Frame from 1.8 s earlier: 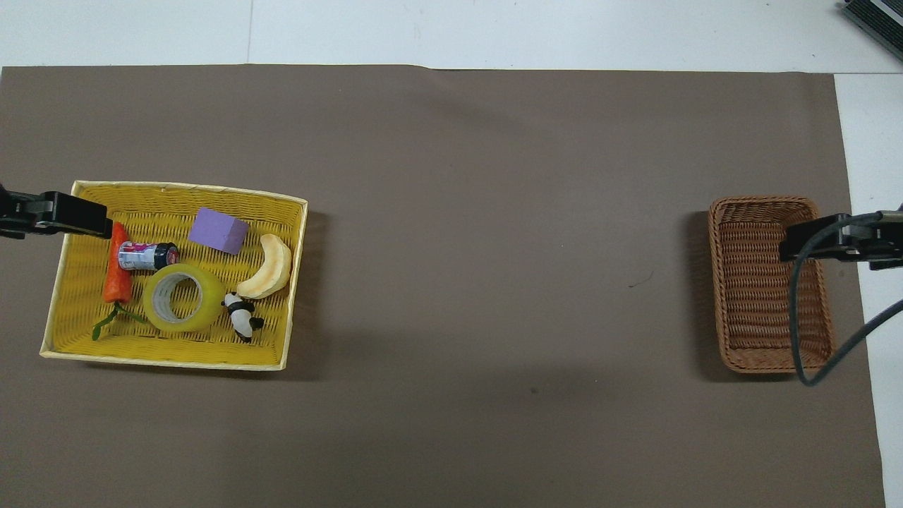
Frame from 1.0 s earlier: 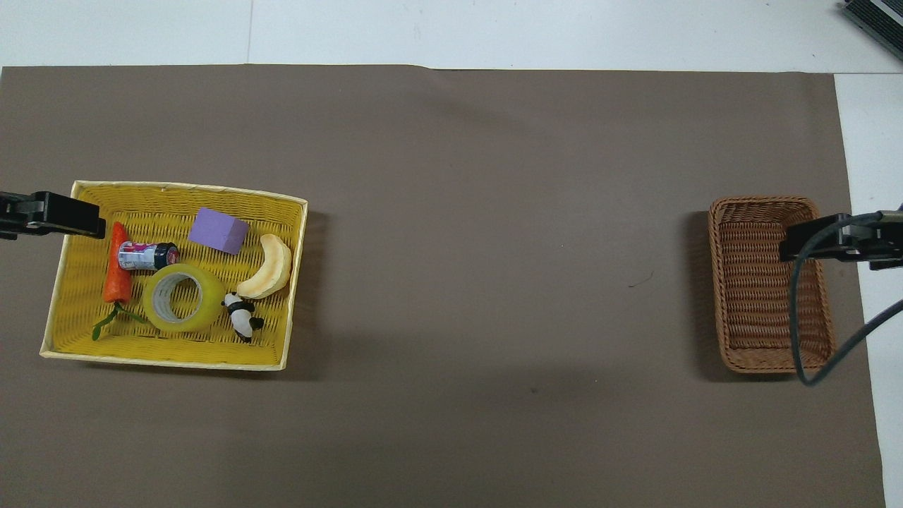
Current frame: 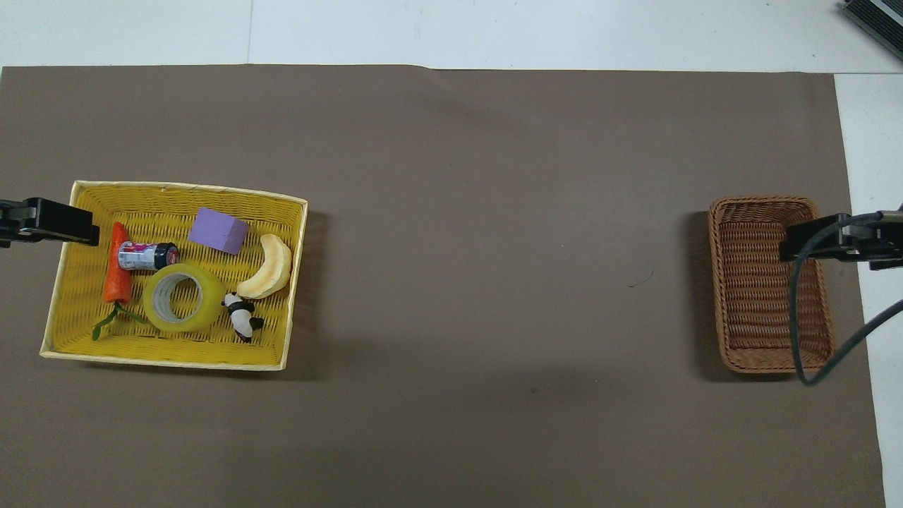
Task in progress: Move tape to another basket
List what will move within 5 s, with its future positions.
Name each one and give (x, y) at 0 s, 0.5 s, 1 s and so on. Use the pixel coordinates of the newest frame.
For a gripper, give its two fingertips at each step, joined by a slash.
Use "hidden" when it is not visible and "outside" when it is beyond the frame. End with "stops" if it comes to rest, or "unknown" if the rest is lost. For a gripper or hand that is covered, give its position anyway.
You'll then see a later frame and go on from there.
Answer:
robot's left gripper: (89, 235)/(5, 237) (87, 236)/(3, 239) (87, 238)/(3, 241) (87, 240)/(4, 242) (87, 242)/(3, 245) (82, 246)/outside (89, 258)/(12, 265) (120, 267)/(53, 275) (160, 287)/(102, 295) (181, 309)/(148, 313) (173, 310)/(162, 311)
robot's right gripper: (862, 261)/(780, 252) (862, 261)/(780, 252) (862, 261)/(780, 252) (862, 261)/(780, 252) (862, 261)/(780, 252) (862, 261)/(780, 252) (856, 260)/(774, 253) (860, 260)/(777, 252) (856, 250)/(773, 243) (836, 244)/(757, 237) (830, 245)/(752, 238)

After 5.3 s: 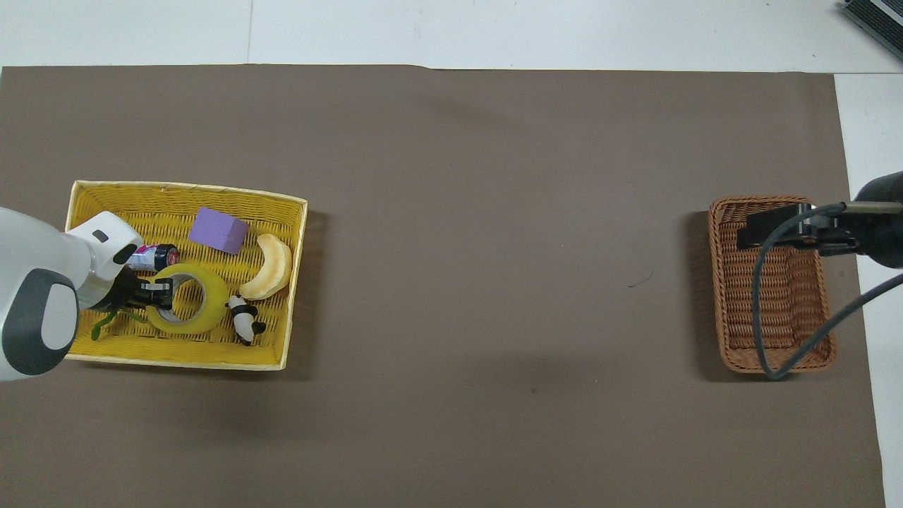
yellow tape roll: (188, 298) (168, 278) (170, 267) (248, 266) (322, 271) (371, 267) (399, 259) (398, 254) (394, 254) (395, 253) (426, 248)
robot's left gripper: (166, 302)/(154, 304) (146, 283)/(132, 284) (143, 271)/(129, 273) (230, 270)/(218, 272) (300, 274)/(289, 276) (348, 269)/(337, 271) (377, 265)/(366, 267) (384, 259)/(357, 266) (387, 234)/(347, 259) (375, 228)/(339, 257) (310, 223)/(266, 245)
robot's right gripper: (815, 247)/(739, 240) (731, 257)/(665, 252) (610, 263)/(555, 244) (481, 256)/(439, 222) (434, 262)/(391, 230) (421, 278)/(376, 254) (422, 281)/(385, 262) (412, 269)/(398, 261) (407, 263)/(407, 263) (407, 263)/(407, 263) (416, 256)/(416, 256)

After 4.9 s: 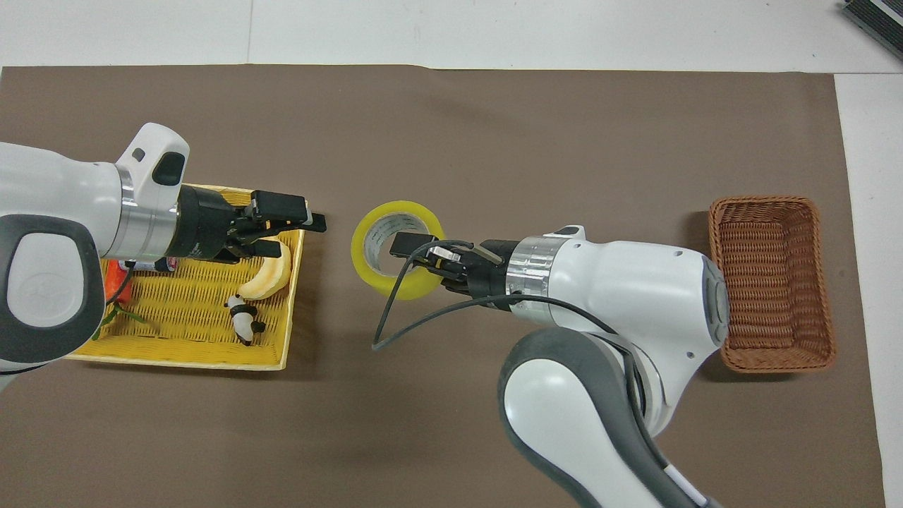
yellow tape roll: (399, 248) (574, 260) (794, 298) (808, 298) (783, 285) (782, 286) (785, 288) (791, 291) stops
robot's left gripper: (319, 222)/(278, 246) (242, 209)/(199, 234) (146, 232)/(88, 249) (95, 232)/(20, 239) (81, 226)/(3, 233) (80, 226)/(2, 233) (74, 231)/outside (51, 234)/outside stops
robot's right gripper: (410, 260)/(410, 260) (565, 272)/(565, 272) (795, 309)/(795, 309) (810, 306)/(810, 306) (781, 291)/(781, 291) (791, 296)/(764, 289) (814, 287)/(775, 278) (834, 258)/(792, 251) (831, 232)/(775, 230) (784, 240)/(719, 236) (825, 253)/(747, 250)

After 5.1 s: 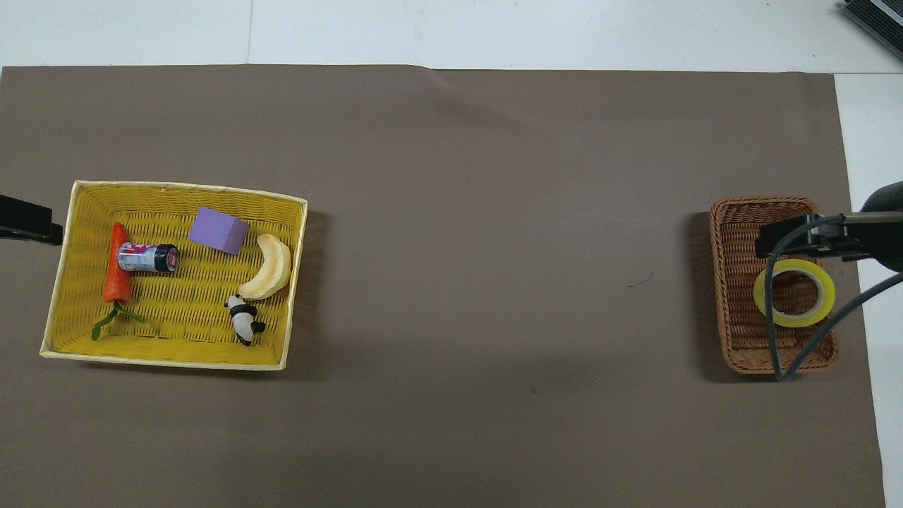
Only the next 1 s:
robot's right gripper: (834, 252)/(755, 249) (849, 253)/(770, 248) (882, 252)/(797, 250)

